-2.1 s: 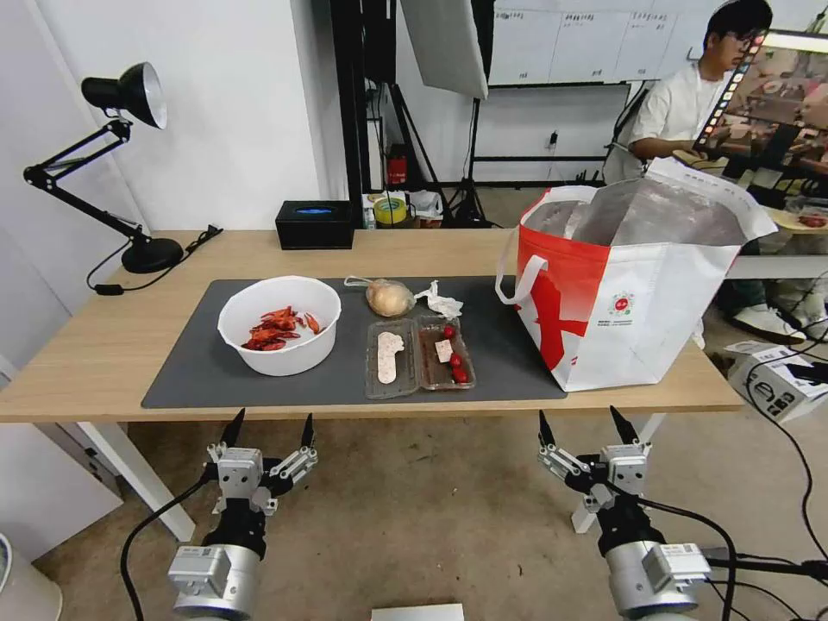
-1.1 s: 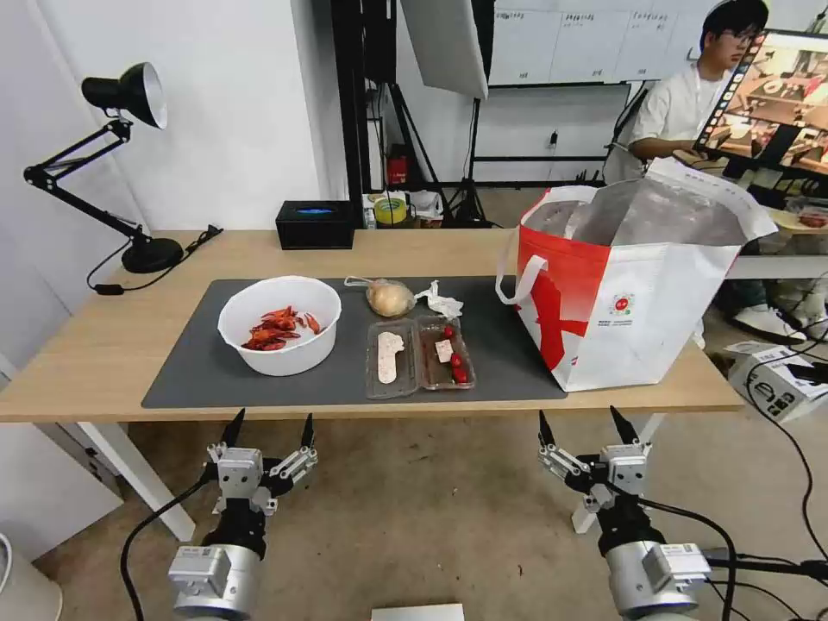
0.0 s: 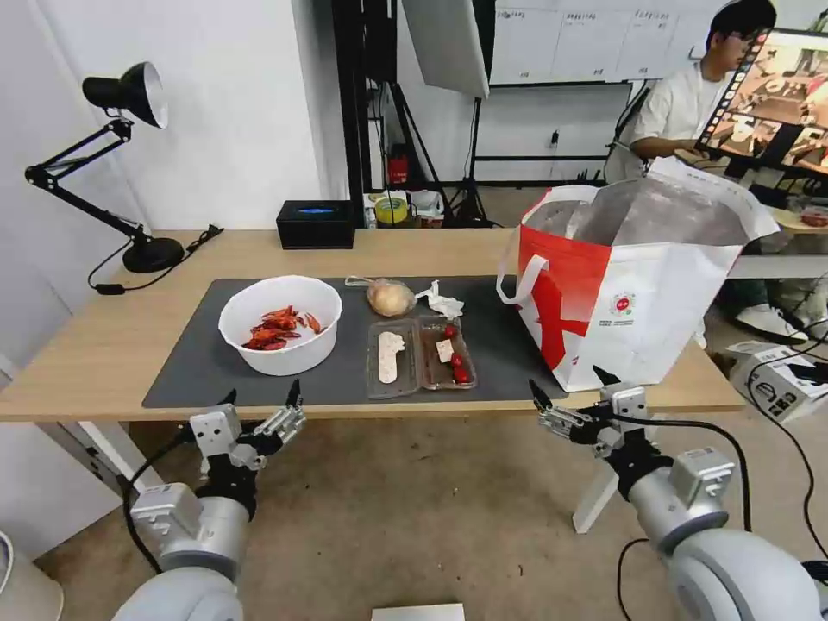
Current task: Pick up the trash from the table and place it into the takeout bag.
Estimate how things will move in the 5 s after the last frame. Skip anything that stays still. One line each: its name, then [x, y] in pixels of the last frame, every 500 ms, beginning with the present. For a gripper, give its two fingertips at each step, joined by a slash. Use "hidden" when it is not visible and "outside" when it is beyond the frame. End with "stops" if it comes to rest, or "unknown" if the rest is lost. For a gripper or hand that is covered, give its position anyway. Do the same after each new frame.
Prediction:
clear plastic clamshell food box: [420, 357] [420, 357] [420, 357] [420, 357] [420, 357] [420, 357] [420, 357] [421, 355] [427, 348] [439, 347] [444, 347]
robot's left gripper: [236, 396]/[301, 383] [322, 394]/[364, 364] [394, 418]/[425, 378] [409, 406]/[438, 366] [411, 402]/[440, 363] [410, 402]/[439, 363] [413, 402]/[442, 363] [402, 395]/[427, 355] [399, 373]/[424, 332] [407, 359]/[431, 318] [433, 359]/[463, 322]
robot's right gripper: [595, 372]/[532, 385] [597, 376]/[534, 389] [605, 379]/[542, 390] [607, 388]/[543, 397] [607, 389]/[544, 398] [606, 389]/[543, 398] stops

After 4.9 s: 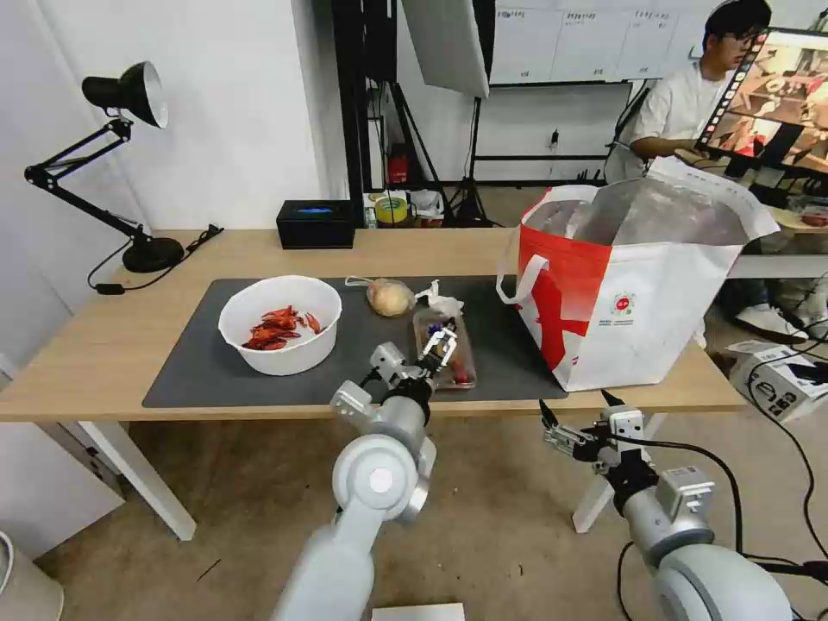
robot's left gripper: [429, 357]/[457, 320] [419, 347]/[462, 330] [438, 333]/[458, 345] [455, 354]/[455, 354] [444, 363]/[444, 363] [441, 366]/[441, 366] [443, 364]/[443, 364] [445, 361]/[445, 362] stops
robot's right gripper: [604, 395]/[542, 404] [604, 390]/[542, 398] [592, 373]/[536, 374] [585, 367]/[533, 363] [531, 357]/[495, 340] [492, 345]/[460, 324] [484, 346]/[451, 325] [474, 339]/[441, 318] [461, 345]/[427, 325] [453, 348]/[419, 330] [445, 347]/[429, 338]

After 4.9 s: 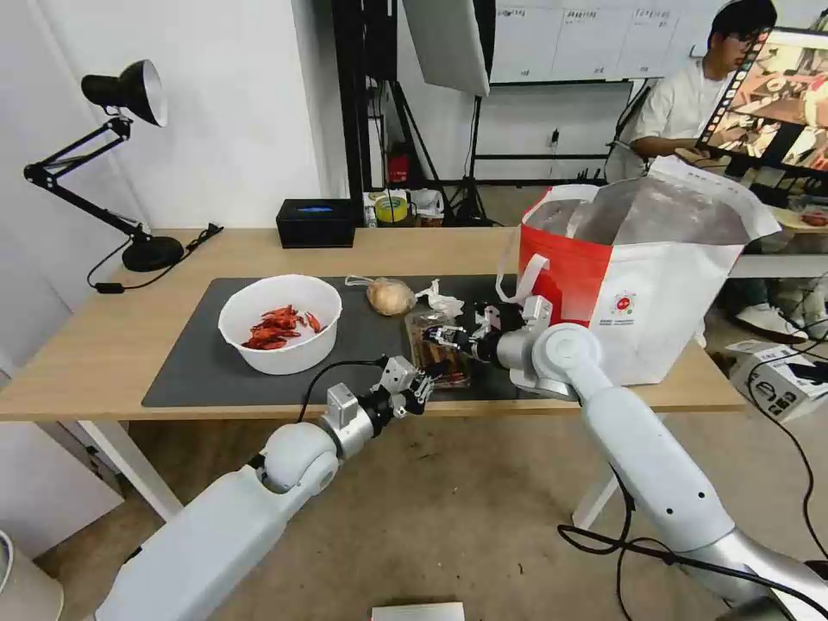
clear plastic clamshell food box: [437, 349] [430, 353] [491, 276] [552, 200] [624, 137] [613, 189] [611, 210] hidden hidden hidden hidden
robot's left gripper: [450, 363]/[450, 363] [441, 360]/[441, 360] [391, 357]/[396, 361] [362, 368]/[391, 385] [358, 366]/[403, 395] [358, 363]/[404, 392] [357, 362]/[402, 391] [364, 358]/[409, 388] [353, 356]/[399, 385] [294, 363]/[342, 387] [261, 401]/[310, 420]
robot's right gripper: [446, 347]/[426, 336] [438, 344]/[437, 343] [438, 321]/[438, 321] [487, 211]/[487, 211] [649, 122]/[649, 122] [627, 176]/[627, 176] [630, 199]/[627, 198] [640, 211]/[614, 200] [608, 183]/[561, 174] [558, 266]/[509, 284] [555, 359]/[505, 377]

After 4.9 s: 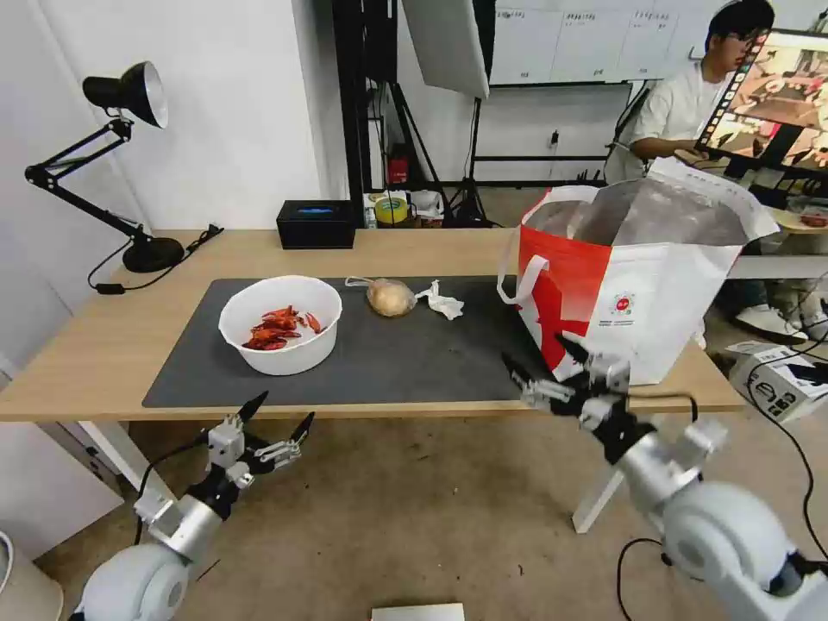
crumpled white tissue: [441, 301] [441, 301] [441, 301] [441, 301] [441, 301] [441, 301] [441, 301] [440, 299] [443, 289] [465, 251] [488, 214]
robot's left gripper: [264, 396]/[313, 416] [272, 408]/[320, 426] [272, 410]/[320, 427] [277, 404]/[325, 422] [274, 402]/[322, 418] [271, 410]/[320, 426] [280, 413]/[329, 429] [282, 414]/[330, 430] stops
robot's right gripper: [554, 340]/[504, 360] [557, 400]/[509, 415] [550, 403]/[503, 418] [513, 355]/[468, 374] [465, 300]/[420, 310] [460, 283]/[414, 289] [472, 295]/[428, 298] [468, 303]/[427, 305] [460, 306]/[440, 306] [438, 299]/[438, 299] [429, 285]/[429, 285]

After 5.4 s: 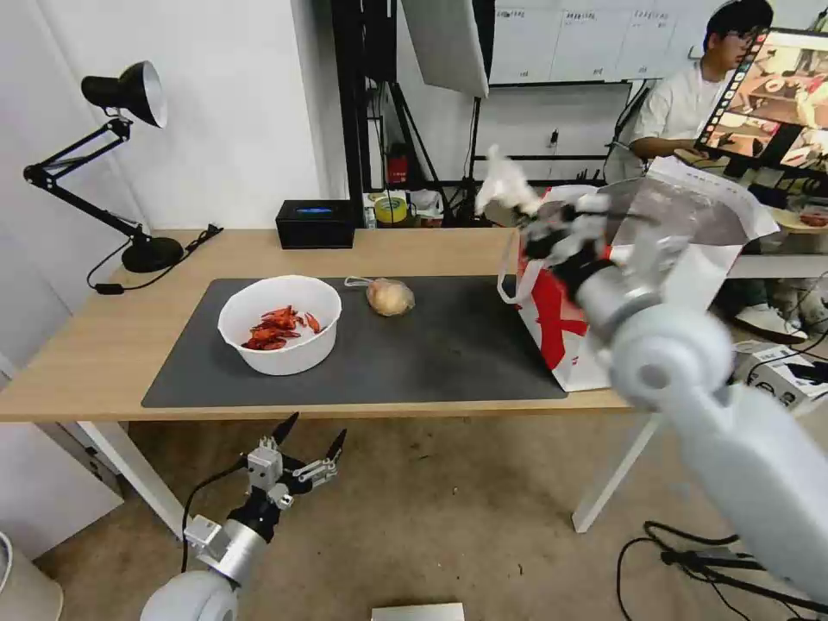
crumpled white tissue: [506, 184] [545, 197] [583, 211] hidden hidden hidden hidden hidden hidden hidden hidden
robot's right gripper: [511, 215]/[511, 215] [610, 169]/[610, 169] [637, 200]/[631, 199] [671, 210]/[621, 202] [620, 191]/[564, 183] [535, 285]/[482, 301] [538, 371]/[487, 385] [523, 409]/[475, 425] [520, 408]/[471, 423] [488, 345]/[440, 360] [449, 284]/[405, 297]

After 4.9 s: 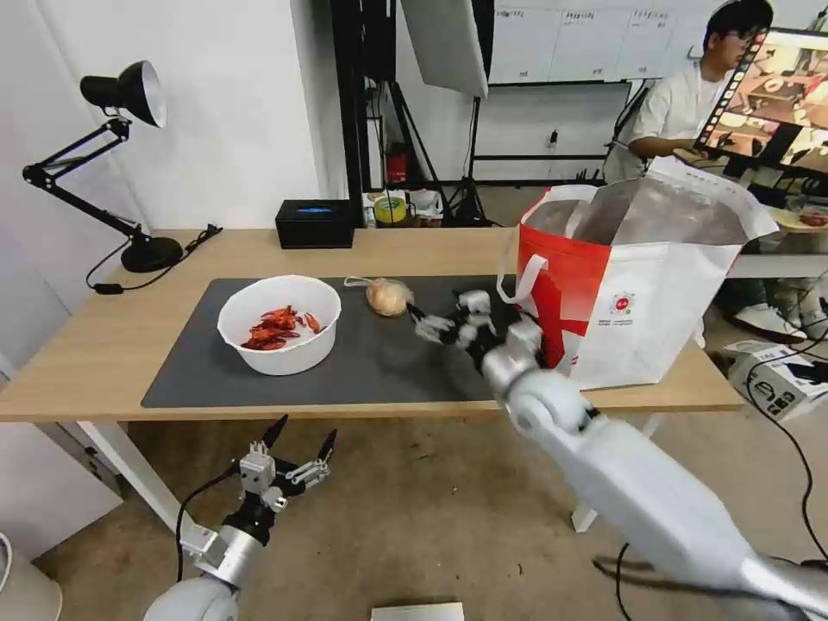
plastic-wrapped bun: [388, 298] [388, 297] [387, 296] [391, 295] [398, 293] [405, 291] [457, 235] [566, 172] [621, 190] [611, 220] hidden
robot's right gripper: [454, 296]/[410, 309] [430, 270]/[389, 278] [415, 274]/[376, 282] [412, 287]/[374, 299] [407, 291]/[384, 298] [411, 289]/[409, 290] [453, 241]/[452, 242] [574, 159]/[574, 159] [634, 195]/[631, 195] [653, 207]/[614, 209] [656, 204]/[592, 207]

